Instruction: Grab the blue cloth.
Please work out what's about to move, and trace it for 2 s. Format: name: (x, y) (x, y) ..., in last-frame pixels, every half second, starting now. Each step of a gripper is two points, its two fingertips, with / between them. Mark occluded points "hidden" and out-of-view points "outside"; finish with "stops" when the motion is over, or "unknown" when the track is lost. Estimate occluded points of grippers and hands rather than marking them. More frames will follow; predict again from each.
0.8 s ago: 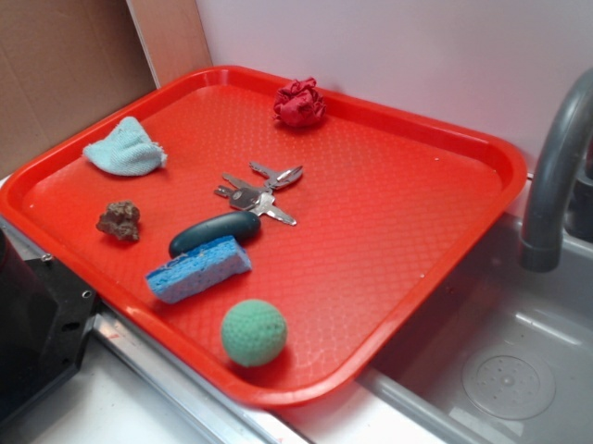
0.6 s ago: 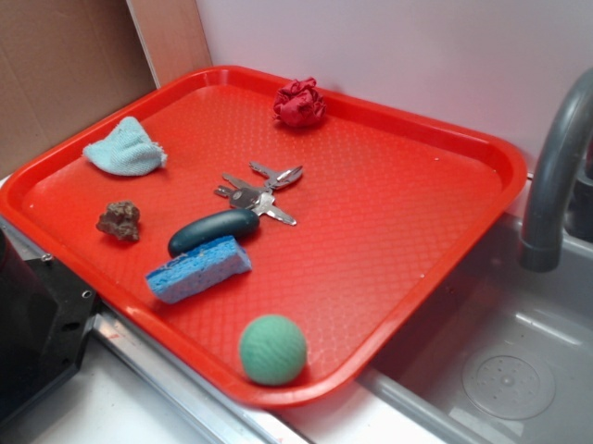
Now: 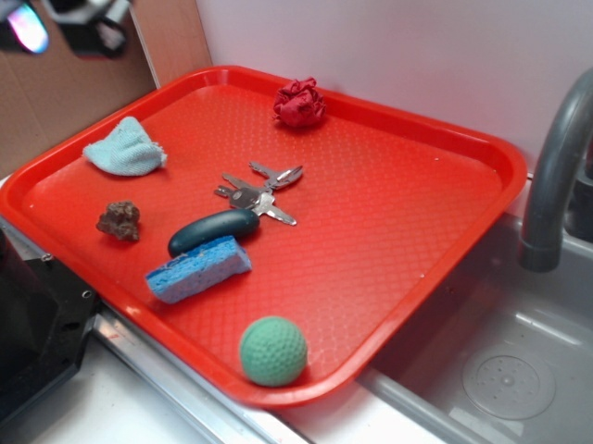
light blue cloth: (125, 150) (125, 150) (126, 150) (130, 145) (135, 125)
robot's right gripper: (57, 61)/(120, 61) (122, 137)/(187, 125) (109, 162)/(170, 153) (121, 162)/(154, 159) (124, 98)/(142, 99)

